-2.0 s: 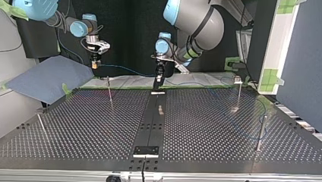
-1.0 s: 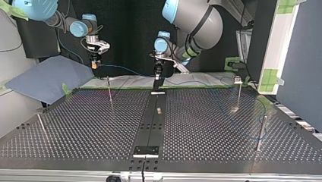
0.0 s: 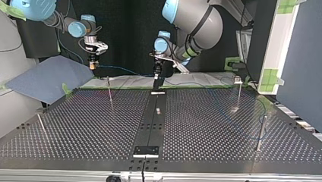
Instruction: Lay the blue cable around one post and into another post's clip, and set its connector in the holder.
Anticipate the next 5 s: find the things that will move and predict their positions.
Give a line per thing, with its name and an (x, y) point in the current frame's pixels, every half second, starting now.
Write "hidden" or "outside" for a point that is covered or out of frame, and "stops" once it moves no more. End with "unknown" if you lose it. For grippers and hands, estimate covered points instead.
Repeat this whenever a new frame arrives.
blue cable with connector: (210, 93) (210, 93) (210, 93) (209, 93) (209, 94) (209, 94) (208, 94) (207, 94) (205, 94) (203, 94) (201, 94)
robot's right gripper: (94, 65) (94, 65) (94, 65) (93, 66) (93, 66) (93, 66) (91, 66) (90, 65) (88, 65) (85, 65) (85, 65)

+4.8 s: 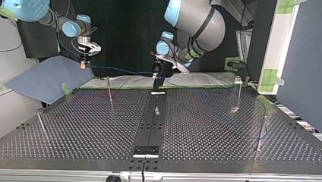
robot's left gripper: (154, 76) (153, 75) (152, 74) (152, 74) (152, 74) (150, 71) (147, 68) (149, 69) (149, 69) (147, 71) (139, 71)
robot's right gripper: (85, 65) (84, 65) (82, 65) (82, 64) (82, 64) (81, 66) (81, 67) (82, 67) (81, 67) (80, 67) (78, 70)

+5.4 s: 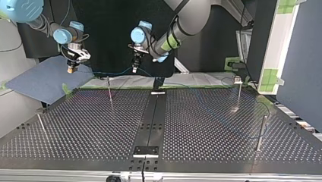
robot's left gripper: (134, 71) (133, 74) (132, 75) (133, 78) (131, 76) (129, 75) (127, 77) (130, 80) (134, 83) (136, 76) (133, 74)
robot's right gripper: (72, 69) (68, 71) (69, 73) (68, 75) (70, 74) (71, 74) (65, 76) (64, 77) (62, 79) (70, 73) (68, 74)

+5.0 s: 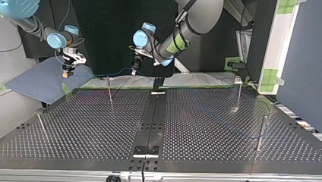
robot's left gripper: (133, 74) (127, 71) (126, 73) (126, 75) (128, 73) (130, 71) (123, 64) (129, 72) (133, 70) stops
robot's right gripper: (68, 74) (63, 75) (60, 76) (58, 78) (60, 79) (60, 78) (60, 79) (60, 79) (60, 79) (55, 78) (55, 74)

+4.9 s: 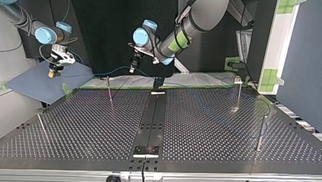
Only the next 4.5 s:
robot's left gripper: (131, 71) (135, 71) (138, 74) (140, 77) (142, 77) (142, 80) (141, 77) (135, 74) (133, 72) (132, 76)
robot's right gripper: (54, 74) (60, 73) (62, 73) (63, 74) stops

